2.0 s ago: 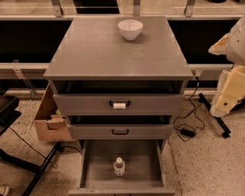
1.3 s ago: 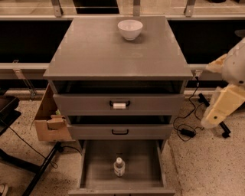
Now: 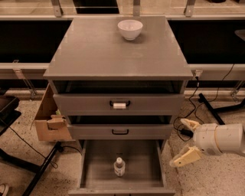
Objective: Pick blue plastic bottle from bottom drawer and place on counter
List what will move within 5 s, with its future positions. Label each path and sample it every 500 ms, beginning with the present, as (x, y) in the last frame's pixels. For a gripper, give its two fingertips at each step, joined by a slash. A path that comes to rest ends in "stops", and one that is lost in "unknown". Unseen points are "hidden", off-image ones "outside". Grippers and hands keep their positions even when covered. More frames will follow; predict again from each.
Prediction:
robot gripper: (171, 164)/(181, 120) (163, 161)/(175, 119) (150, 154)/(165, 118) (141, 154)/(156, 121) (137, 156)/(152, 126) (131, 170)/(144, 136) (129, 182)/(137, 145) (126, 183)/(132, 147) (122, 181)/(128, 147) (120, 178)/(126, 146) (118, 179)/(124, 148)

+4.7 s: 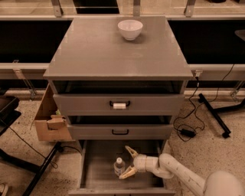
clear plastic bottle with white cap: (119, 168) (119, 168) (118, 168) (117, 167) (116, 166) (119, 163) (131, 157) (145, 153) (154, 147) (162, 130) (170, 98)
robot gripper: (119, 178)/(126, 147) (117, 179)/(123, 149) (113, 177)/(118, 155) (110, 174)/(114, 159) (110, 171)/(114, 159) (112, 169)/(117, 156) (123, 160)/(129, 148) (135, 154)/(143, 141) (144, 145)/(153, 132) (151, 127)/(162, 115) (159, 92)/(173, 84)

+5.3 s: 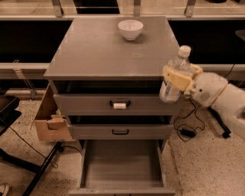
clear plastic bottle with white cap: (176, 76) (173, 47) (167, 29) (165, 29) (164, 34) (164, 37) stops
robot gripper: (165, 70)/(180, 63) (162, 39)/(178, 34) (155, 20)/(171, 15) (155, 21)/(170, 18) (155, 26)/(169, 23) (155, 29)/(169, 26) (155, 29)/(169, 25) (152, 30)/(173, 25) (149, 33)/(178, 26) (149, 36)/(181, 27) (158, 39)/(181, 29)

